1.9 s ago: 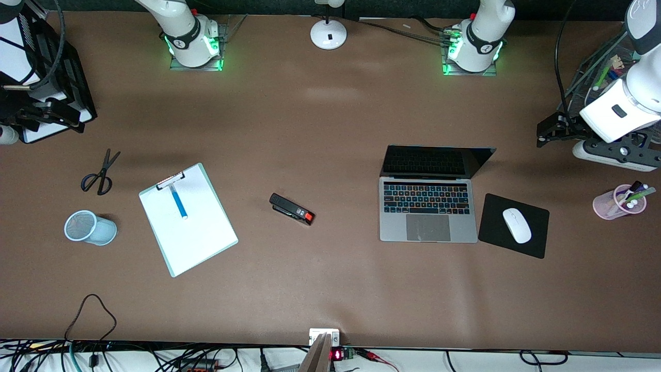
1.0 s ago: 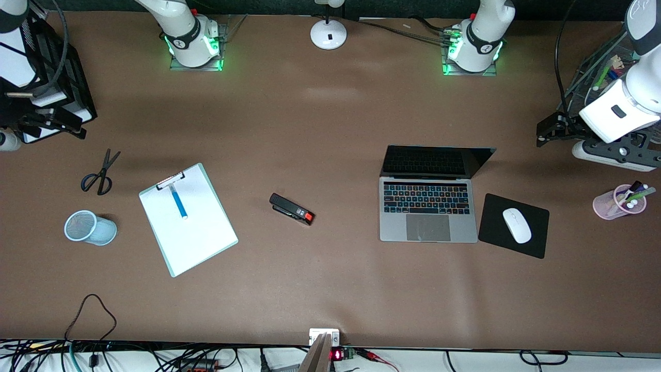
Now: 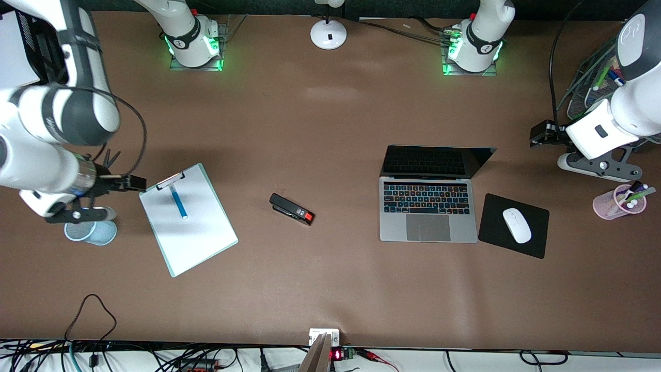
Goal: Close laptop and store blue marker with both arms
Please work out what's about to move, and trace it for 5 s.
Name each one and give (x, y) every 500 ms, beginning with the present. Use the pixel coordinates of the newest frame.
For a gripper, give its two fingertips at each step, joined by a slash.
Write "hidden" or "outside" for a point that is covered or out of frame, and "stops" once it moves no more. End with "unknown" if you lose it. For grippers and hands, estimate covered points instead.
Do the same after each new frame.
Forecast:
silver laptop: (431, 194) (431, 194) (431, 194) (431, 194) (431, 194) (431, 194) (430, 197) (428, 205) stops
blue marker: (179, 202) (179, 202) (179, 202) (179, 202) (179, 202) (179, 202) (179, 202) (179, 202) (179, 202) (177, 204) (164, 212)
robot's left gripper: (532, 143)/(566, 151) (543, 147)/(548, 148) (522, 137)/(523, 137) (468, 122)/(468, 122) (450, 127)/(451, 128) (442, 134)/(442, 134) (440, 149)/(440, 149) (444, 167)/(445, 167) (443, 183)/(443, 183) (445, 198)/(446, 198) (441, 211)/(441, 211)
robot's right gripper: (108, 190)/(142, 188) (131, 207)/(162, 202) (148, 218)/(177, 212) (158, 217)/(185, 207) (163, 219)/(187, 209) (167, 219)/(186, 210) (170, 217)/(186, 210) (173, 216)/(184, 211) (175, 215)/(182, 212) (176, 217)/(181, 215) (164, 228)/(169, 225)

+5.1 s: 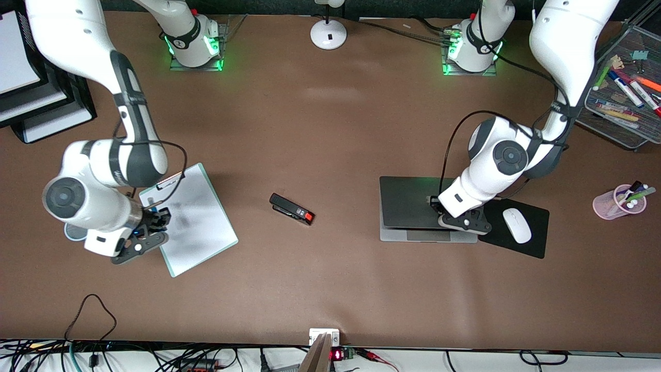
blue marker: (159, 215) (132, 217) (97, 207) (65, 204) (63, 192) (66, 193) (73, 201) (66, 206) (76, 208) (79, 216) (79, 220)
robot's left gripper: (440, 214)/(440, 214) (435, 225)/(435, 225) (432, 229)/(432, 229) (431, 231)/(431, 231) (432, 232)/(433, 232) (449, 222)/(450, 222) (463, 187)/(480, 191) (480, 160)/(516, 168) (504, 142)/(544, 148) (532, 141)/(574, 144) (528, 137)/(570, 141)
robot's right gripper: (158, 231)/(163, 228) (134, 225)/(140, 222) (95, 210)/(101, 205) (74, 207)/(78, 201) (72, 193)/(74, 185) (68, 193)/(70, 186) (74, 198)/(75, 192) (66, 203)/(68, 197) (75, 204)/(76, 199) (79, 212)/(80, 206) (78, 216)/(80, 211)

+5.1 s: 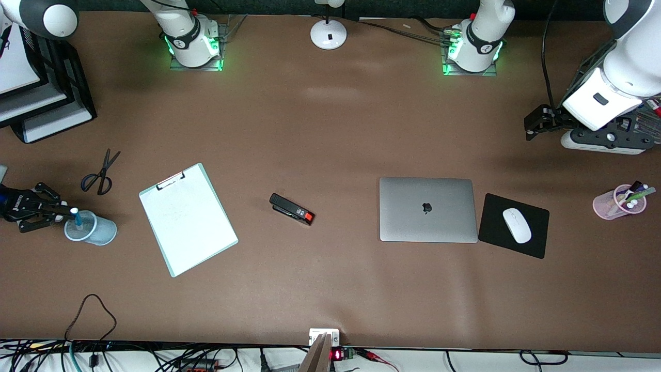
blue marker: (78, 220) (86, 223) (88, 225) stops
robot's right gripper: (78, 217)/(80, 211) (86, 220)/(88, 214) (87, 222)/(89, 216) (84, 226)/(89, 212) (49, 227)/(59, 196) (25, 206)/(40, 171) (45, 195)/(67, 168) (63, 183)/(91, 169) (65, 170)/(99, 169) (40, 152)/(77, 153) (21, 139)/(63, 142)

